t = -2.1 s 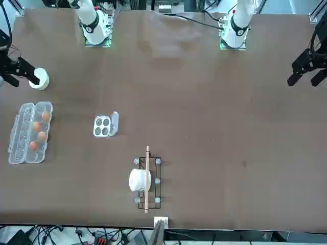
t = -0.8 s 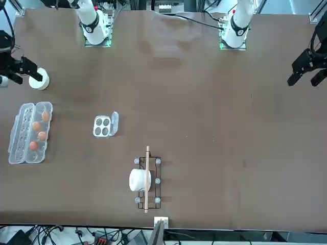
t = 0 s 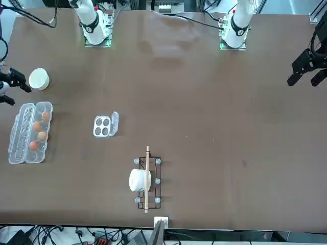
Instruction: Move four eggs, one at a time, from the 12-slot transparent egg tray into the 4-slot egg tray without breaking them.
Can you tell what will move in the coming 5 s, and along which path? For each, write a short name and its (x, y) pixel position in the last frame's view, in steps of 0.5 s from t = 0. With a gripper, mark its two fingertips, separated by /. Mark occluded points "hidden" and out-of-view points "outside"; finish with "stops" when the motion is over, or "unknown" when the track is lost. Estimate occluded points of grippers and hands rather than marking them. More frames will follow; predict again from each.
left gripper: (30, 91)/(13, 104) (38, 100)/(25, 115) (39, 106)/(28, 122) (44, 107)/(36, 122) (48, 107)/(41, 122) (50, 106)/(44, 121) (51, 107)/(45, 122) (51, 108)/(45, 123) (50, 111)/(46, 124) (50, 112)/(46, 123) (47, 109)/(43, 121)

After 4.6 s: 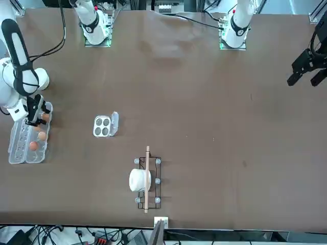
brown egg: (45, 116) (42, 113) (39, 110) (52, 113) (66, 116) hidden hidden hidden hidden hidden (105, 121)
left gripper: (50, 112)/(46, 123) (46, 109)/(42, 120) (42, 105)/(38, 117) (56, 107)/(50, 118) (75, 112)/(68, 122) (97, 117)/(92, 126) (106, 119)/(102, 127) (109, 118)/(105, 127) stops

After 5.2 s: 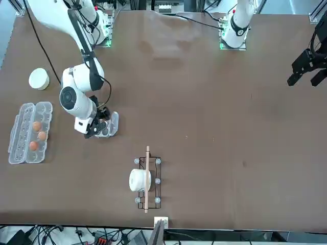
left gripper: (110, 115)/(106, 128) (108, 114)/(103, 127) (92, 115)/(85, 129) (72, 117)/(63, 132) (52, 119)/(41, 134) (43, 124)/(35, 140) (43, 126)/(37, 143) (44, 127)/(38, 144) (45, 128)/(40, 144) (47, 128)/(42, 143) (46, 130)/(42, 142)

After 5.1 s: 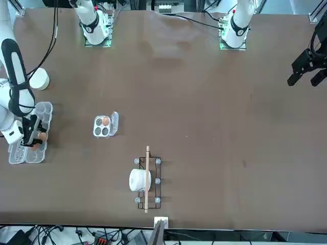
brown egg: (42, 136) (40, 134) (41, 130) (55, 130) (75, 133) (91, 134) (100, 132) (102, 131) stops
left gripper: (46, 131)/(42, 142) (43, 129)/(39, 140) (45, 125)/(40, 136) (60, 125)/(53, 136) (80, 128)/(73, 138) (96, 129)/(90, 139) (105, 129)/(101, 138) (108, 128)/(103, 137) (108, 127)/(104, 136) stops

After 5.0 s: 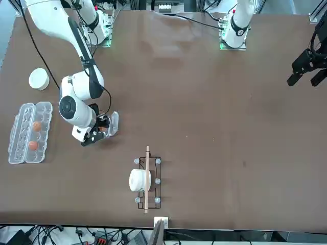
left gripper: (109, 125)/(105, 136) (106, 125)/(99, 138) (89, 126)/(79, 139) (67, 125)/(53, 137) (49, 122)/(36, 136) (37, 126)/(27, 142) (33, 133)/(25, 150) (33, 138)/(27, 154) (35, 138)/(29, 154) (36, 137)/(31, 152) (36, 138)/(32, 151)

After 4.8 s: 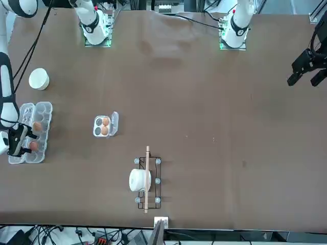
brown egg: (33, 146) (33, 146) (33, 146) (33, 146) (32, 146) (29, 146) (25, 147) (26, 144) (39, 137) (56, 134) (74, 131)
left gripper: (37, 137)/(31, 152) (36, 138)/(32, 151) (37, 138)/(32, 151) (37, 139)/(33, 151) (36, 139)/(32, 152) (32, 140)/(28, 152) (29, 141)/(24, 153) (30, 137)/(24, 150) (43, 132)/(37, 144) (61, 129)/(54, 140) (79, 127)/(72, 136)

